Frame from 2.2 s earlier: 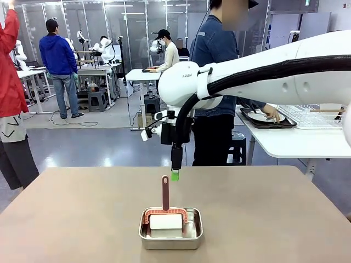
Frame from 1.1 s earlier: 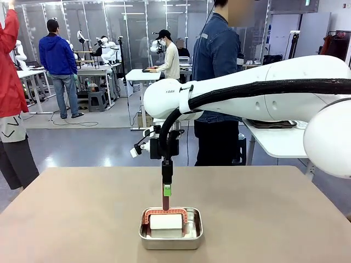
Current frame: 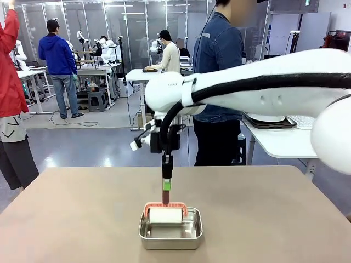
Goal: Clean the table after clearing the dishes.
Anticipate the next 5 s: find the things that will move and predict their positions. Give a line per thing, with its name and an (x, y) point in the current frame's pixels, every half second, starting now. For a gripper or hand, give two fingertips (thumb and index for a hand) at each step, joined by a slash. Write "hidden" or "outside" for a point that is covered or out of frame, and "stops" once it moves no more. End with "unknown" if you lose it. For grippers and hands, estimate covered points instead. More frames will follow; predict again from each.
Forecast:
pink lint roller: (166, 206) (187, 186) (217, 191) (218, 191) (222, 188) (217, 193) (226, 199) (254, 200) (286, 201) (311, 199) (320, 179)
hand on the left: outside outside (259, 84)/(262, 87) (262, 82)/(265, 86) (278, 76)/(280, 79) (291, 73)/(295, 76) (278, 81)/(280, 85) (262, 110)/(262, 114) (263, 102)/(264, 106) (251, 92)/(253, 96) (253, 86)/(256, 89)
robot's right gripper: (167, 189)/(167, 191) (196, 169)/(193, 169) (230, 182)/(226, 180) (230, 184)/(226, 181) (237, 182)/(233, 179) (229, 187)/(226, 183) (237, 194)/(235, 190) (273, 195)/(270, 191) (303, 192)/(298, 189) (324, 188)/(318, 186) (333, 162)/(326, 161)

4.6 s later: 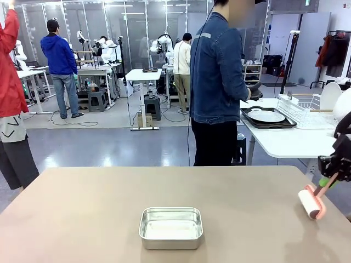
pink lint roller: (316, 198) (321, 174) (322, 178) (322, 178) (322, 178) (252, 150) (190, 161) (170, 178) (169, 184) (168, 203) (169, 209)
hand on the left: (248, 90)/(251, 94) (254, 85)/(257, 88) (250, 90)/(252, 94) (271, 85)/(272, 89) (292, 79)/(293, 84) outside outside outside outside outside outside
robot's right gripper: (327, 185)/(321, 184) (332, 161)/(326, 160) (333, 165)/(327, 163) (333, 165)/(327, 163) (332, 163)/(326, 162) (256, 127)/(251, 129) (184, 145)/(182, 149) (169, 167)/(169, 172) (170, 170)/(170, 175) (168, 187)/(167, 191) (168, 195)/(167, 199)

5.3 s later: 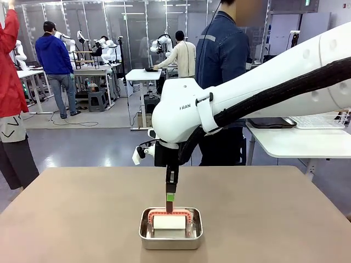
hand on the left: outside outside outside outside outside outside (268, 116)/(269, 122) (228, 136)/(222, 141) (234, 135)/(229, 139) (226, 137)/(222, 142) (201, 143)/(197, 147)
robot's right gripper: (170, 197)/(170, 200) (170, 191)/(169, 201) (170, 174)/(169, 189) (171, 168)/(170, 184) (171, 169)/(170, 185) (171, 169)/(170, 185) (180, 147)/(172, 150) (239, 130)/(238, 113) (316, 167)/(320, 143) (345, 190)/(349, 164) (345, 190)/(349, 164)

